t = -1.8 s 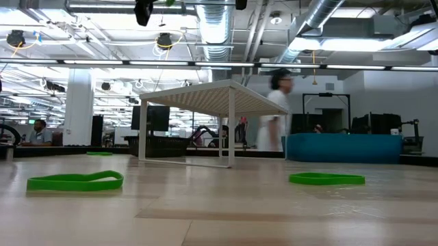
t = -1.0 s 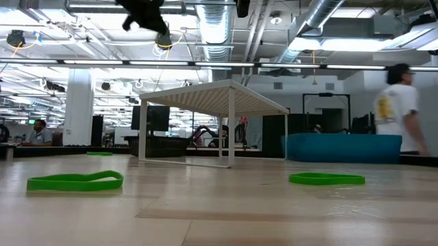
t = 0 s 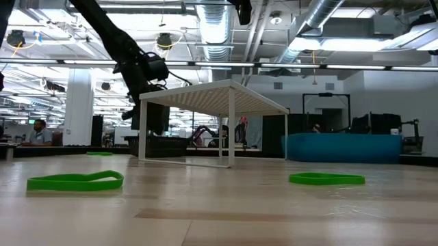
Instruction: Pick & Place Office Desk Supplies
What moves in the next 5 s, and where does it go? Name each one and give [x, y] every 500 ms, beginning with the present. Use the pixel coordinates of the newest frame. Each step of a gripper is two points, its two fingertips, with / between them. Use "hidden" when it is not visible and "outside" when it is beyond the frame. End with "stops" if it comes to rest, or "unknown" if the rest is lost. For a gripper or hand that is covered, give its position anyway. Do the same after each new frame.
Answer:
robot's left gripper: [161, 133]/[161, 133] [163, 134]/[163, 134] [157, 136]/[168, 133] [162, 124]/[171, 120] [131, 105]/[142, 102] [115, 118]/[130, 115] [95, 141]/[110, 138] [97, 149]/[107, 145] [95, 156]/[105, 152] stops
robot's right gripper: outside outside outside outside outside outside outside outside outside/[203, 0] outside/[203, 2] outside/[204, 5]

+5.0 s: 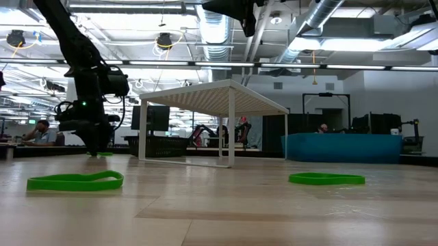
robot's left gripper: [96, 157]/[103, 154] [105, 154]/[111, 151] [104, 156]/[106, 155] [106, 153]/[106, 153] [114, 135]/[114, 135] [112, 141]/[114, 139] [115, 152]/[119, 148] [117, 149]/[117, 146] [101, 147]/[102, 145] [104, 155]/[105, 153] [104, 155]/[105, 154]
robot's right gripper: outside/[204, 5] outside/[204, 8] outside/[206, 15] outside/[207, 15] outside/[206, 8] outside/[205, 5] outside/[208, 15] outside/[210, 21] outside/[210, 20] outside/[211, 22] [210, 3]/[212, 26]

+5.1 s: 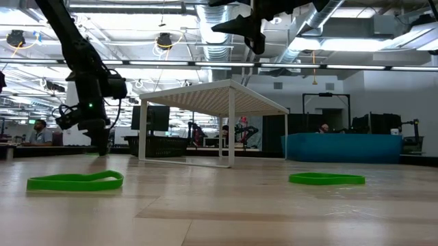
green rubber band: [96, 152] [99, 149] [111, 136] [140, 118] [152, 115] [153, 121] [154, 132] [155, 133] hidden hidden hidden
robot's left gripper: [104, 155]/[105, 154] [106, 152]/[106, 152] [115, 128]/[115, 128] [144, 109]/[144, 109] [151, 107]/[151, 107] [150, 112]/[150, 112] [151, 124]/[151, 124] [150, 126]/[150, 126] [151, 124]/[152, 124] [150, 125]/[153, 124] [155, 119]/[159, 118]
robot's right gripper: [211, 5]/[213, 27] [213, 6]/[215, 29] [213, 6]/[215, 29] [213, 4]/[215, 27] outside/[215, 22] stops

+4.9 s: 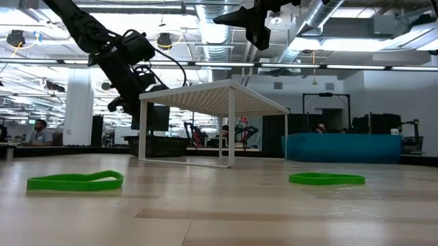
green rubber band: [326, 179] [326, 179] [326, 179] [326, 179] [326, 179] [326, 179] [327, 179] [313, 149] [275, 66] [250, 11] hidden
robot's left gripper: [153, 123]/[157, 122] [156, 89]/[158, 88] [158, 24]/[158, 22] outside outside outside outside [164, 1]/outside outside outside outside
robot's right gripper: outside/[216, 20] outside/[215, 17] [231, 3]/[232, 31] [304, 42]/[304, 67] [360, 113]/[358, 127] [337, 151]/[339, 157] [351, 191]/[353, 192] [338, 164]/[339, 164] [286, 28]/[286, 28] outside outside

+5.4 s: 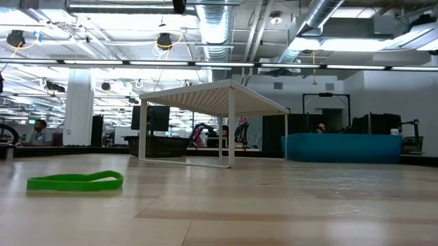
green rubber band: hidden hidden hidden hidden hidden hidden hidden [164, 97] [158, 132] hidden hidden
robot's left gripper: outside outside outside outside outside outside [192, 34]/[192, 34] [164, 98]/[164, 98] [157, 126]/[158, 125] [153, 127]/[162, 125] [158, 111]/[167, 107]

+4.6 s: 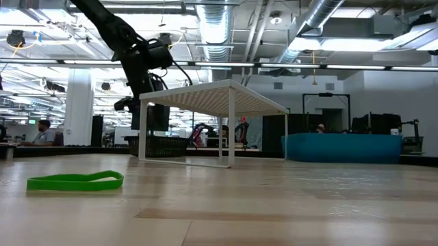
robot's left gripper: [152, 127]/[162, 125] [162, 100]/[170, 95] [163, 32]/[163, 22] [113, 27]/[107, 6] outside outside outside outside outside outside outside

